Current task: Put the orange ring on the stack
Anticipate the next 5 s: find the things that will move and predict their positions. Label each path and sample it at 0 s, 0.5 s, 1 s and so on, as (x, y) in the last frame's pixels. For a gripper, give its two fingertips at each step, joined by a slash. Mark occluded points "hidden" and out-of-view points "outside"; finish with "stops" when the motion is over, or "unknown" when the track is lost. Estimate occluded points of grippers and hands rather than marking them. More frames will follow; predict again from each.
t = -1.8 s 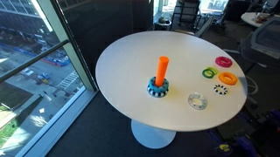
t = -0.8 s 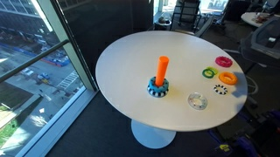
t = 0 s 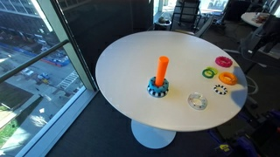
orange ring: (228, 78) (228, 78) (228, 78) (228, 78) (228, 78) (229, 78) (229, 78) (230, 77) (233, 71) (235, 62) (231, 56)
gripper: (266, 52)/(250, 57) (263, 57)/(247, 62) (259, 59)/(244, 64) (251, 67)/(236, 71) (247, 73)/(232, 76) (246, 74)/(231, 77) (244, 75)/(231, 78) (240, 77)/(233, 78) (238, 71)/(236, 71) (241, 62)/(239, 63) (237, 56)/(235, 56)

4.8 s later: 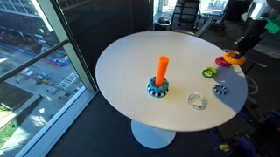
orange ring: (234, 58) (226, 53) (224, 48) (224, 48) (215, 45) (207, 42) (196, 41) (183, 45) (174, 51) (169, 55) (169, 57)
gripper: (239, 58)/(237, 59) (231, 53)/(230, 53) (228, 47)/(227, 48) (228, 47)/(227, 47) (226, 47)/(224, 48) (216, 42)/(214, 43) (201, 39)/(200, 40) (186, 43)/(185, 44) (177, 49)/(176, 50) (173, 53)/(172, 54) (173, 54)/(172, 55)

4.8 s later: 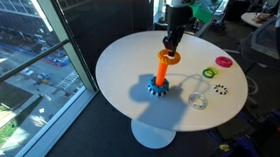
orange ring: (169, 57) (169, 57) (168, 57) (167, 58) (165, 60) stops
gripper: (173, 54)/(172, 55) (173, 54)/(172, 55) (172, 54)/(171, 55) (171, 54)/(170, 55) (171, 55)/(170, 56) (174, 51)/(168, 58) (176, 47)/(166, 58) (177, 44)/(167, 55) (178, 39)/(168, 50) (176, 38)/(167, 49) (175, 38)/(165, 49)

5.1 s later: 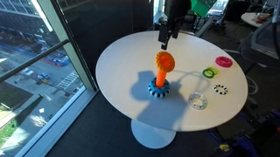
orange ring: (165, 61) (165, 61) (165, 61) (165, 62) (164, 62) (164, 62) (164, 61) (164, 61) (164, 62) (164, 63) (161, 79)
gripper: (175, 38)/(165, 48) (177, 38)/(166, 48) (178, 40)/(168, 50) (177, 42)/(166, 52) (172, 43)/(161, 53) (171, 45)/(160, 55) (171, 42)/(160, 52) (178, 39)/(167, 49) (182, 42)/(171, 51) (182, 43)/(171, 52) (184, 47)/(173, 56)

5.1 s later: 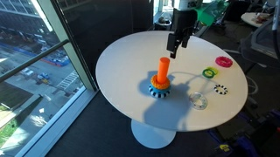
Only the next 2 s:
gripper: (184, 47)/(173, 57) (185, 47)/(175, 57) (197, 43)/(186, 53) (208, 32)/(196, 42) (223, 20)/(210, 29)

